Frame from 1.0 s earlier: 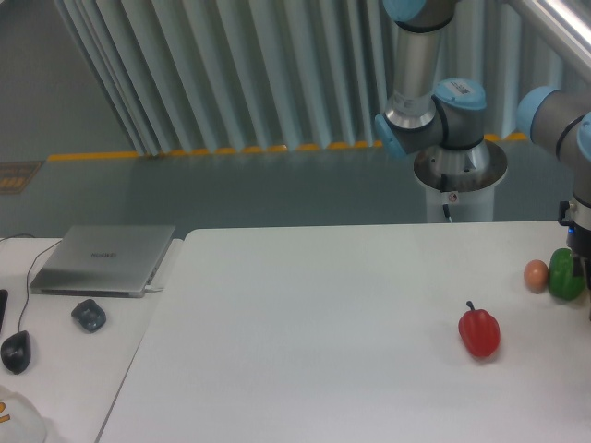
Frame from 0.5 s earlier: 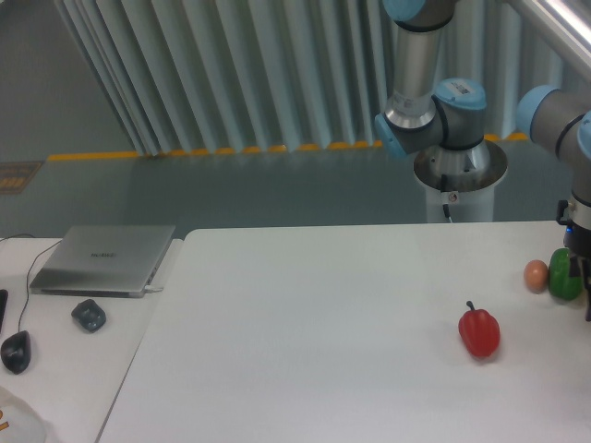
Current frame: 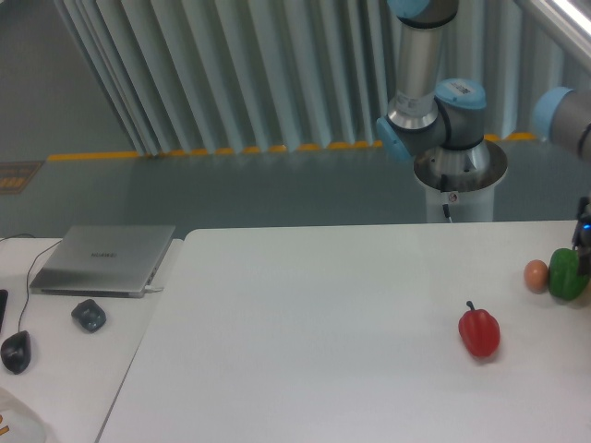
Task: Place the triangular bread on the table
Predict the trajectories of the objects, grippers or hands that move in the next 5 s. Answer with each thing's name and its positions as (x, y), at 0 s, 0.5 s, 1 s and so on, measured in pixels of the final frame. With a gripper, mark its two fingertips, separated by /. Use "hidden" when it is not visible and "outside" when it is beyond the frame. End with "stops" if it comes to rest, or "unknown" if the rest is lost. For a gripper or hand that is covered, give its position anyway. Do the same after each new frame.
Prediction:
gripper: outside/(587, 276) outside outside outside outside outside outside outside outside outside (540, 301)/(540, 301)

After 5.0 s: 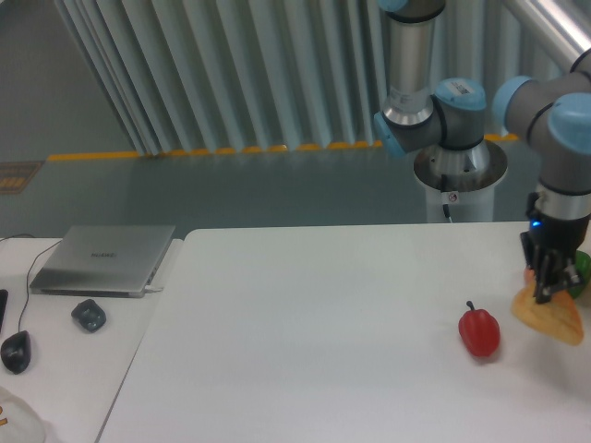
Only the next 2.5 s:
triangular bread: (549, 313) (530, 340) (538, 359) (541, 363) stops
gripper: (540, 301)/(540, 301) (553, 320)/(523, 287) (552, 318)/(521, 283) (587, 304)/(555, 268) outside outside

